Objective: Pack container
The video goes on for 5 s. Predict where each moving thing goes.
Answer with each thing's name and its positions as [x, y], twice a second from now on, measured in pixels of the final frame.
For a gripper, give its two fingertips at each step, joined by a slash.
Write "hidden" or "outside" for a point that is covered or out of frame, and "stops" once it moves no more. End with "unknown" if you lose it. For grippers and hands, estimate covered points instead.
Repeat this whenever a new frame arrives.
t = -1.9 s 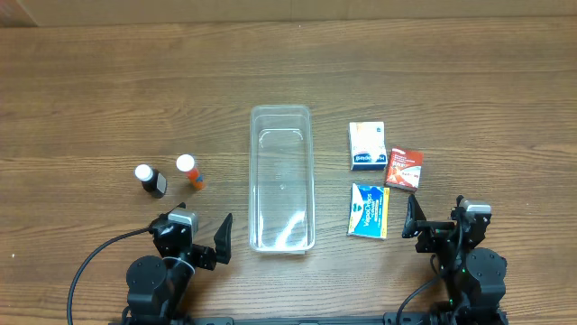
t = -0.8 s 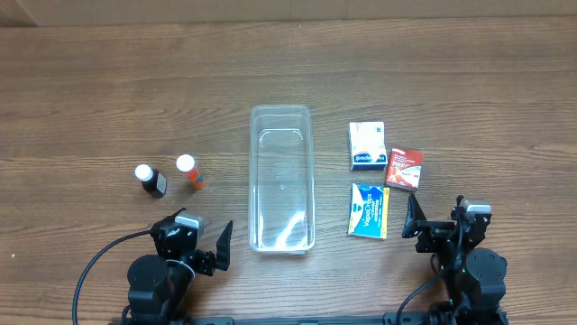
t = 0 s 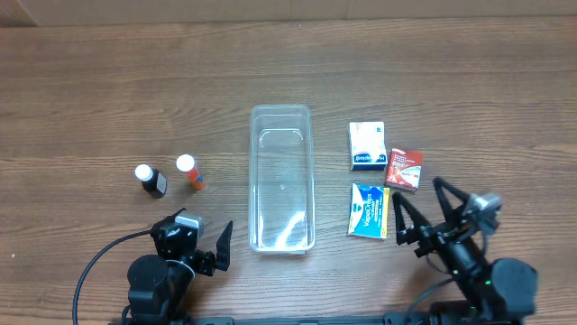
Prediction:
white and navy bandage box: [368, 145] [368, 145] [368, 145] [365, 137] [359, 115] [305, 142] [273, 159] stops
blue and yellow VapoDrops box: [368, 211] [368, 211] [368, 211] [368, 211] [368, 211] [368, 211] [368, 211] [368, 211] [368, 211] [369, 188] [327, 175]
robot's right gripper: [396, 194]/[435, 180] [379, 108]/[419, 120] [352, 143]/[392, 146] [353, 143]/[381, 146] [343, 111]/[371, 113] [270, 154]/[299, 155] [264, 144]/[303, 140] [373, 141]/[426, 151] [349, 211]/[392, 215] [358, 204]/[387, 207] [272, 149]/[308, 147]

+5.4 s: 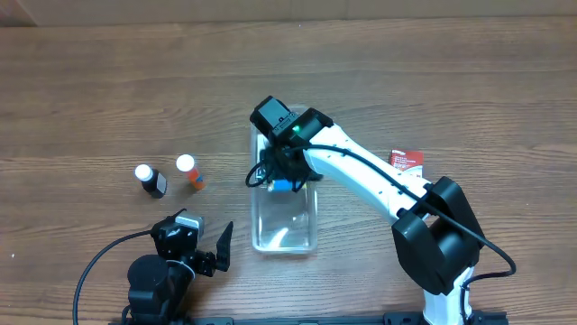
blue and yellow VapoDrops box: [288, 167] [280, 199] [274, 225] stops
small red box: [406, 170] [406, 170] [406, 170] [406, 170] [406, 170] [389, 140] [301, 163] [269, 163] [262, 160] stops
clear plastic container: [283, 179] [278, 182] stops
robot's left gripper: [187, 213]/[231, 225] [187, 213]/[231, 225] [187, 213]/[231, 225] [187, 213]/[231, 225] [187, 213]/[231, 225] [187, 213]/[231, 225] [187, 213]/[231, 225] [187, 213]/[231, 225] [187, 213]/[230, 225] [173, 204]/[219, 210] [90, 146]/[153, 130]
robot's right gripper: [273, 179]/[306, 177] [264, 223]/[298, 218] [257, 219]/[295, 210] [395, 107]/[441, 124] [387, 164]/[427, 173] [386, 151]/[414, 158] [266, 168]/[295, 165] [243, 164]/[282, 157] [439, 51]/[487, 77] [504, 67]/[539, 108] [504, 67]/[538, 108]

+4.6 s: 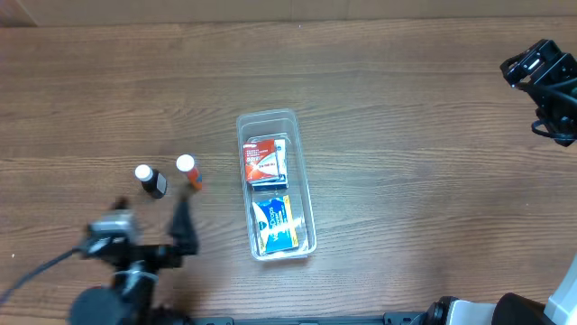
dark bottle with white cap: [151, 181] [151, 181] [151, 181] [152, 181] [134, 148] hidden hidden hidden [294, 181] stops
robot's left gripper: [128, 198]/[183, 194] [93, 155]/[152, 136] [120, 177]/[152, 160] [143, 180]/[157, 173] [123, 129]/[134, 124] [230, 127]/[243, 122] [286, 162]/[296, 156] [284, 176]/[303, 164] [196, 133]/[246, 109] [157, 174]/[203, 163] [168, 173]/[198, 167]

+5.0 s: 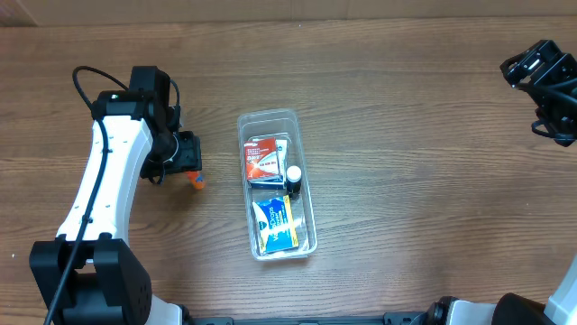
orange tube with white cap: [191, 172] [188, 179] [242, 111] [276, 128] hidden hidden hidden [301, 157] stops
robot's left gripper: [168, 173]/[198, 167] [176, 178]/[189, 176] [226, 111]/[240, 112] [280, 131]/[292, 133] [285, 144]/[298, 146] [279, 159]/[311, 167] [212, 96]/[265, 98] [24, 301]/[91, 289] [120, 221]/[170, 195] [153, 215]/[193, 200] [158, 219]/[200, 208]

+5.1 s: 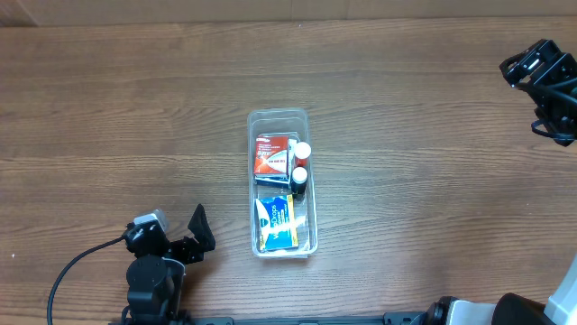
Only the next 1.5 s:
robot's right gripper: [503, 66]/[537, 107] [507, 71]/[544, 111] [462, 184]/[511, 197] [412, 195]/[451, 191]

